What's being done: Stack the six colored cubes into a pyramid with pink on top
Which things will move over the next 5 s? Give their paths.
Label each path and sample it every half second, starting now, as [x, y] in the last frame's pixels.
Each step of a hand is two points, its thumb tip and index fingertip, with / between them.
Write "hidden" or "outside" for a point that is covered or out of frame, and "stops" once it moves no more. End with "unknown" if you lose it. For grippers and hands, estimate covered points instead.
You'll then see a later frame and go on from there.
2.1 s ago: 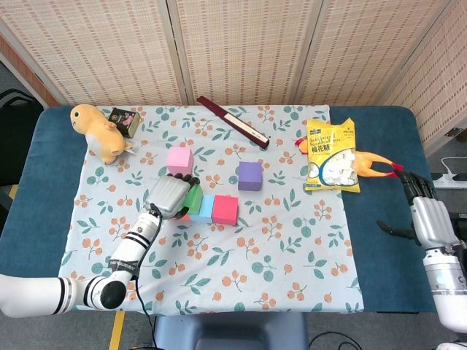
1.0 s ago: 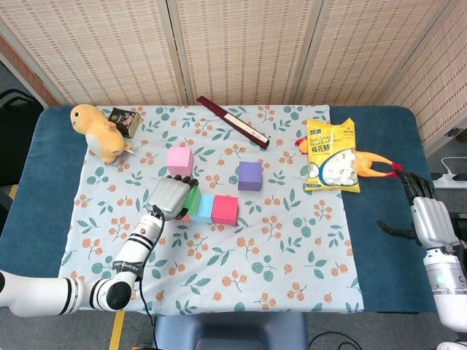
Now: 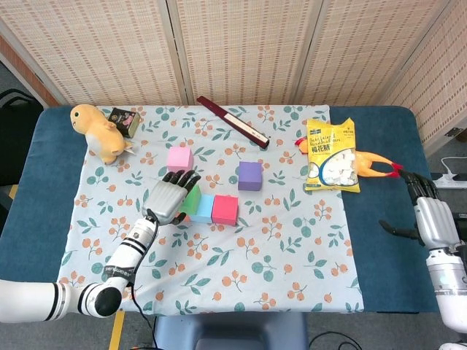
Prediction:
purple cube: [250, 176] [250, 176] [250, 176] [250, 176] [250, 176] [250, 176] [250, 176] [249, 176] [244, 176] [234, 193] [224, 200]
left robot hand: [185, 214]/[201, 176] [177, 208]/[193, 170] [174, 211]/[196, 175] [180, 211]/[202, 174] [125, 201]/[134, 165] [104, 218]/[110, 183] [93, 227]/[99, 192] [91, 230]/[96, 195] [90, 232]/[96, 197] [95, 236]/[102, 200] [95, 239]/[103, 203]
right robot hand: [379, 221]/[398, 170] [377, 222]/[395, 171] [378, 221]/[395, 168] [374, 220]/[389, 168] [317, 211]/[309, 162] [284, 199]/[274, 155] [265, 193]/[254, 152] [253, 190]/[245, 152] [246, 187]/[238, 154] [236, 205]/[227, 169] [225, 213]/[218, 174]

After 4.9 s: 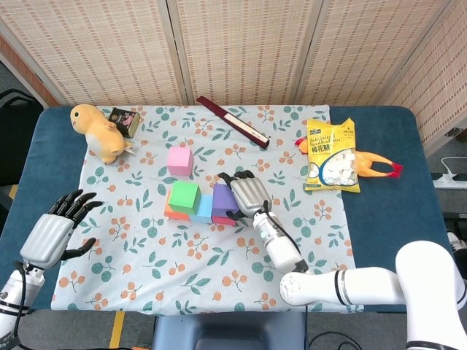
purple cube: [225, 201] [218, 199] [215, 200] [211, 201] stops
right robot hand: [227, 213]/[219, 175] [220, 211]/[212, 172] [216, 212]/[209, 172] [214, 213]/[206, 172] stops

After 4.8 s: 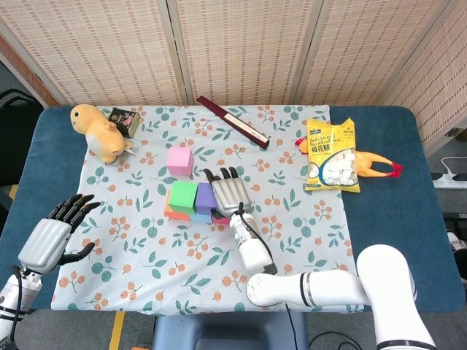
left robot hand: [93, 244]/[100, 203] [93, 244]/[100, 204] [93, 245]/[100, 205] [94, 245]/[100, 205] [93, 245]/[100, 204] [99, 243]/[107, 203] [121, 239]/[134, 206] [146, 236]/[162, 197] [153, 234]/[168, 194] [156, 234]/[171, 195] [150, 234]/[164, 196]
right robot hand: [212, 210]/[204, 170] [212, 211]/[204, 171] [210, 211]/[203, 171] [210, 212]/[202, 171] [210, 212]/[203, 172] [215, 214]/[207, 173] [238, 213]/[231, 168] [243, 219]/[236, 178] [233, 225]/[225, 186] [229, 229]/[221, 190] [236, 227]/[229, 188]

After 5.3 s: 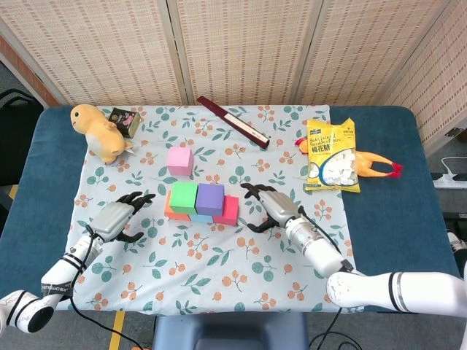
left robot hand: [143, 233]/[155, 195] [134, 237]/[144, 200] [145, 238]/[156, 203] [149, 238]/[161, 202] [151, 238]/[163, 202] [147, 236]/[159, 200] [136, 227]/[145, 189] [140, 191]/[149, 155] [154, 166]/[164, 133] [169, 166]/[180, 136] [174, 174]/[185, 141]
right robot hand: [247, 225]/[240, 185] [258, 229]/[252, 191] [250, 233]/[243, 197] [242, 233]/[236, 196] [239, 233]/[233, 196] [243, 232]/[237, 195] [262, 228]/[255, 188] [293, 225]/[288, 178] [308, 226]/[303, 176] [307, 231]/[301, 182] [304, 232]/[298, 183]

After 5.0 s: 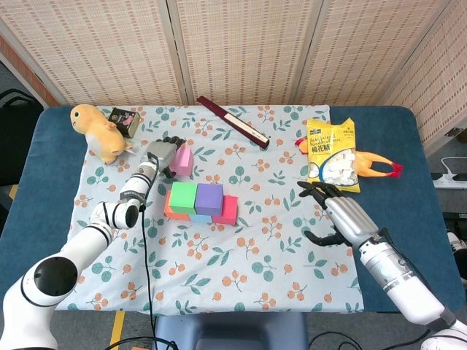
pink cube: [180, 161] [180, 163] [180, 147] [177, 155] [179, 170] [186, 183] [189, 188] [191, 187] [193, 188] stops
left robot hand: [174, 174]/[185, 141] [180, 172]/[185, 147] [178, 157]/[184, 132] [174, 167]/[184, 139] [175, 182]/[188, 152] [184, 194]/[195, 164] [189, 199]/[196, 170] [191, 197]/[197, 168] [193, 198]/[199, 169] stops
right robot hand: [304, 232]/[298, 183] [306, 230]/[299, 181] [305, 231]/[299, 182] [308, 239]/[302, 189] [309, 245]/[302, 194] [310, 242]/[303, 191] stops

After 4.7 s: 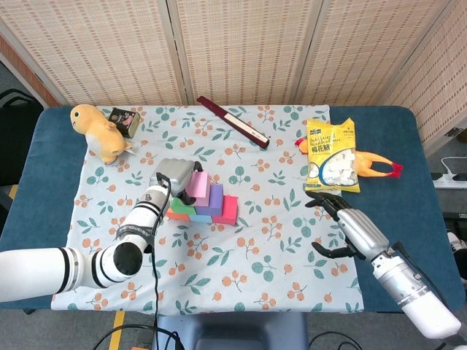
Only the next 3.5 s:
left robot hand: [195, 199]/[201, 171] [194, 199]/[201, 169] [193, 200]/[202, 164] [192, 202]/[202, 161] [191, 204]/[202, 163] [189, 196]/[205, 153] [125, 181]/[128, 140] [54, 224]/[49, 188]
right robot hand: [312, 243]/[306, 192] [313, 243]/[306, 192] [313, 242]/[306, 192] [313, 242]/[307, 192] [313, 241]/[308, 192] [316, 241]/[312, 190] [360, 224]/[366, 171] [394, 236]/[404, 191]

